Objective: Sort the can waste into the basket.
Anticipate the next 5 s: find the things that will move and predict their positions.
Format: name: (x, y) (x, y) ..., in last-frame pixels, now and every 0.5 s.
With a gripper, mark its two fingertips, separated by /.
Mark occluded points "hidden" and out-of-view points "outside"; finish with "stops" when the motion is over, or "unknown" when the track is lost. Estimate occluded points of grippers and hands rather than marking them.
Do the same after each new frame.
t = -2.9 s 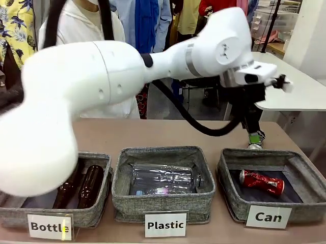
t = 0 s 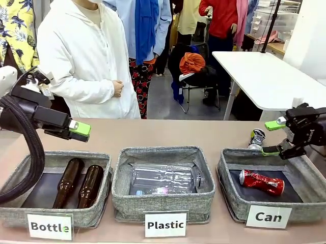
robot's left gripper: (90, 131)/(90, 137) (82, 128)/(81, 136) (69, 119)/(69, 132) (65, 118)/(65, 132) stops
robot's right gripper: (261, 151)/(265, 126) (280, 134)/(264, 123) (298, 129)/(272, 125) (292, 130)/(266, 126) (277, 130)/(254, 124) (271, 139)/(248, 132) (270, 139)/(248, 131) (266, 143)/(245, 135) (261, 148)/(246, 143) (255, 146)/(250, 144) (255, 147)/(251, 146)

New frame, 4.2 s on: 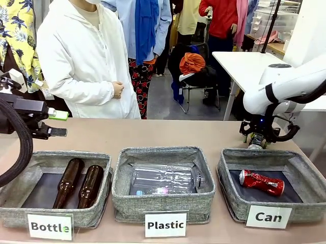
crushed black and green can: (256, 141) (256, 140) (256, 139) (261, 121) (276, 124) (294, 134) (298, 137) (289, 148) (274, 171) (273, 171) (271, 171)
crushed red can: (262, 182) (262, 182) (262, 182) (262, 182) (262, 182) (262, 182) (262, 182) (261, 184) (258, 189) stops
robot's right gripper: (258, 147)/(248, 144) (257, 146)/(248, 143) (253, 146)/(252, 146) (254, 124)/(253, 124) (265, 133)/(264, 133) (286, 150)/(287, 150) (287, 149)/(291, 154) (281, 144)/(292, 158) (282, 143)/(293, 158) (275, 145)/(277, 154) (265, 136)/(261, 125)

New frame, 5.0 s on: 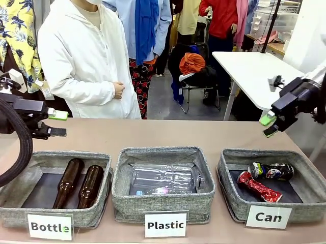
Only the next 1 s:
robot's right gripper: (265, 136)/(261, 125) (242, 110)/(243, 86) (248, 115)/(248, 92)

